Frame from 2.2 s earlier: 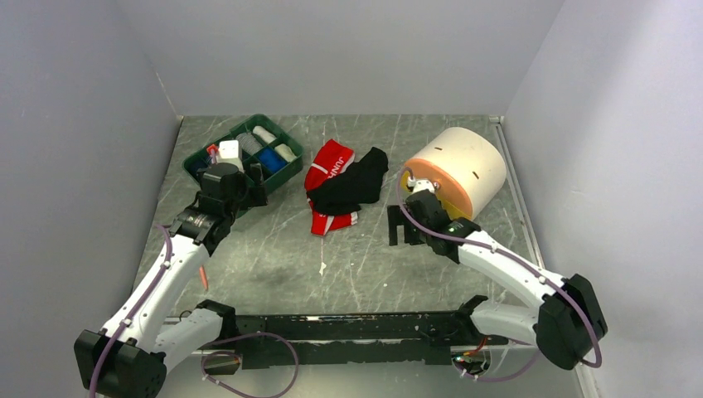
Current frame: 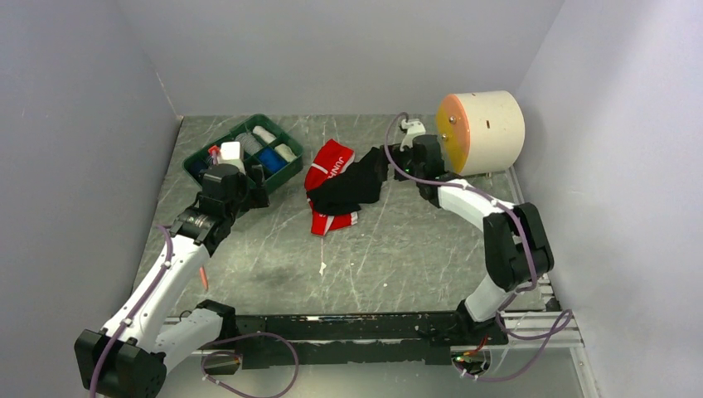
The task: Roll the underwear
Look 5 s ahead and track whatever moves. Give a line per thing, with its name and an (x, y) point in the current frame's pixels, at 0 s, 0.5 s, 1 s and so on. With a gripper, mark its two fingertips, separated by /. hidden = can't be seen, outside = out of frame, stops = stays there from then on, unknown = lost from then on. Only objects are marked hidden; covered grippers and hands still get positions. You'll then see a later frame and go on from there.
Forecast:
black underwear: (350, 185) (350, 185) (353, 184) (362, 180) (372, 177) (368, 194) (360, 218) (352, 242) (358, 249) (367, 252) (357, 270)
red underwear with white lettering: (332, 187) (332, 187) (332, 187) (333, 186) (334, 185) (337, 180) (340, 174) (344, 168) stops
robot's left gripper: (230, 192)/(263, 188) (219, 196)/(252, 188) (218, 196)/(251, 188) (236, 194)/(268, 190) (312, 230)/(331, 232) (343, 202)/(355, 202) (345, 195)/(366, 196) (269, 214)/(295, 206) (275, 216)/(301, 211) (256, 213)/(284, 204) (269, 224)/(296, 217)
robot's right gripper: (377, 168)/(404, 163) (330, 213)/(349, 208) (321, 206)/(332, 202) (347, 182)/(348, 182) (375, 164)/(376, 164) (395, 186)/(396, 186) (383, 197)/(383, 197) (362, 203)/(362, 203) (401, 188)/(402, 188) (324, 262)/(330, 256) (369, 200)/(395, 196)

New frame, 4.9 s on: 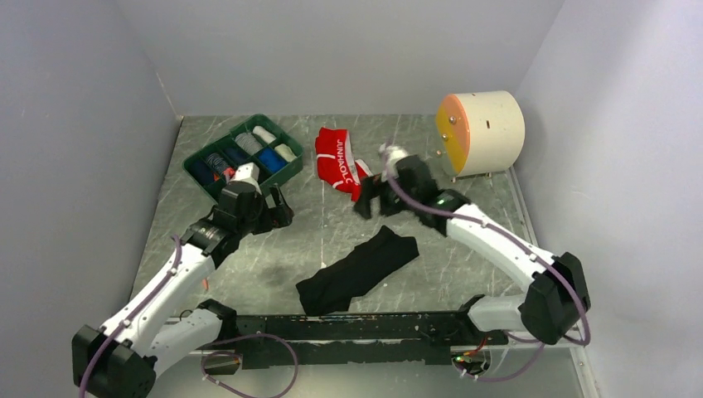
black underwear: (357, 270) (357, 270) (357, 270) (357, 270) (357, 264) (354, 225) (353, 240) stops
robot's left gripper: (264, 219)/(292, 212) (285, 264)/(310, 259) (291, 279)/(310, 275) (292, 289)/(308, 284) (304, 283)/(304, 283) (296, 212)/(296, 212) (285, 208)/(285, 208) (301, 209)/(301, 209) (281, 208)/(308, 207) (280, 237)/(305, 233) (310, 243)/(329, 241)
robot's right gripper: (355, 209)/(380, 202) (382, 228)/(398, 227) (382, 227)/(382, 227) (382, 225)/(382, 225) (380, 217)/(381, 217) (398, 189)/(399, 189) (402, 194)/(403, 194) (398, 203)/(398, 203) (388, 195)/(405, 196) (396, 239)/(404, 241) (395, 248)/(403, 251)

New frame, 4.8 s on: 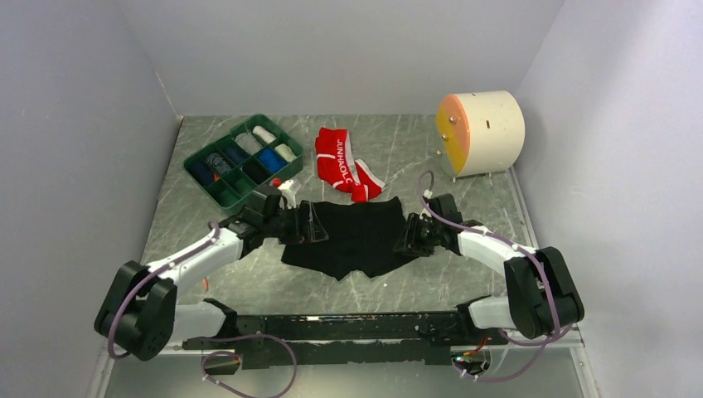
robot's left gripper: (306, 238)/(327, 236) (310, 256)/(329, 253) (300, 259)/(325, 256) (284, 274)/(310, 269) (276, 275)/(303, 268) (274, 271)/(301, 262) (274, 271)/(302, 262) (274, 271)/(302, 263) (274, 271)/(301, 262) stops
robot's right gripper: (395, 249)/(403, 251) (400, 252)/(409, 256) (403, 243)/(419, 251) (389, 212)/(393, 214) (390, 202)/(392, 202) (386, 191)/(400, 192) (384, 206)/(400, 207) (391, 201)/(392, 201) (396, 188)/(415, 191) (416, 233)/(436, 238) (419, 248)/(425, 251)

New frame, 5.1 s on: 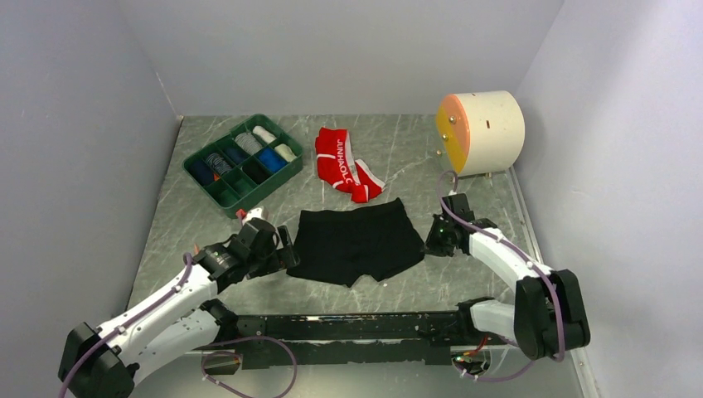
robot's left gripper: (269, 267)/(298, 258) (268, 270)/(296, 261) (270, 268)/(298, 259) (277, 268)/(297, 260) (287, 268)/(298, 263) (290, 271)/(295, 269) (294, 271)/(294, 271) (294, 272)/(294, 272) (290, 274)/(296, 271) (292, 270)/(300, 267) (293, 268)/(293, 268)
robot's right gripper: (424, 250)/(424, 250) (431, 249)/(431, 249) (420, 222)/(446, 239) (385, 215)/(403, 226) (341, 234)/(361, 236) (317, 234)/(336, 233) (301, 215)/(314, 215) (299, 215)/(312, 214) (303, 214)/(313, 213) (308, 214)/(313, 213) (307, 214)/(307, 214)

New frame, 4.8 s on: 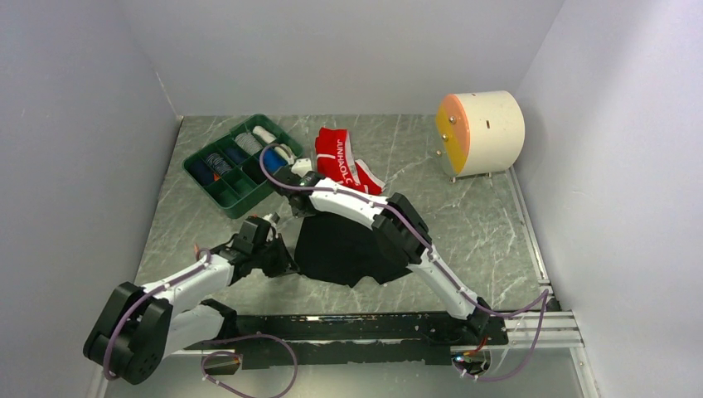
black underwear: (360, 244) (359, 243) (368, 242) (379, 241) (386, 241) stops
robot's left gripper: (298, 269)/(298, 269) (290, 255)/(290, 255) (306, 253)/(306, 253) (358, 247)/(358, 247) (404, 255)/(404, 255) (416, 263)/(416, 263) (425, 261)/(425, 261) (407, 261)/(424, 264) (351, 261)/(372, 264) (355, 270)/(375, 270) (367, 270)/(373, 271)
robot's right gripper: (308, 213)/(308, 213) (304, 212)/(304, 212) (322, 201)/(323, 201) (358, 194)/(358, 194) (387, 194)/(387, 194) (394, 197)/(394, 197) (402, 200)/(402, 201) (397, 180)/(416, 186) (408, 228)/(431, 237) (411, 239)/(431, 248) (418, 248)/(426, 252)

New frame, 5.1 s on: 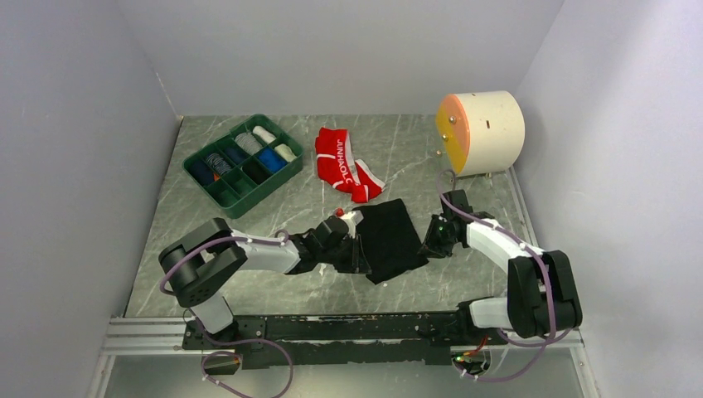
black underwear: (390, 241) (378, 252) (362, 265) (362, 265) (362, 262) stops
robot's left gripper: (370, 271)/(371, 271) (349, 279)/(349, 279) (316, 291)/(331, 293) (320, 242)/(342, 242) (342, 232)/(347, 232) (342, 224)/(346, 225) (331, 210)/(346, 212) (338, 245)/(349, 247) (328, 252)/(339, 253) (314, 255)/(329, 256) (311, 259)/(326, 259)
robot's right gripper: (420, 252)/(424, 254) (404, 271)/(407, 273) (383, 256)/(403, 267) (383, 229)/(397, 237) (385, 231)/(387, 232) (382, 221)/(389, 225) (372, 218)/(379, 220) (372, 242)/(373, 242) (364, 234)/(367, 235) (362, 239)/(366, 240) (356, 223)/(359, 224)

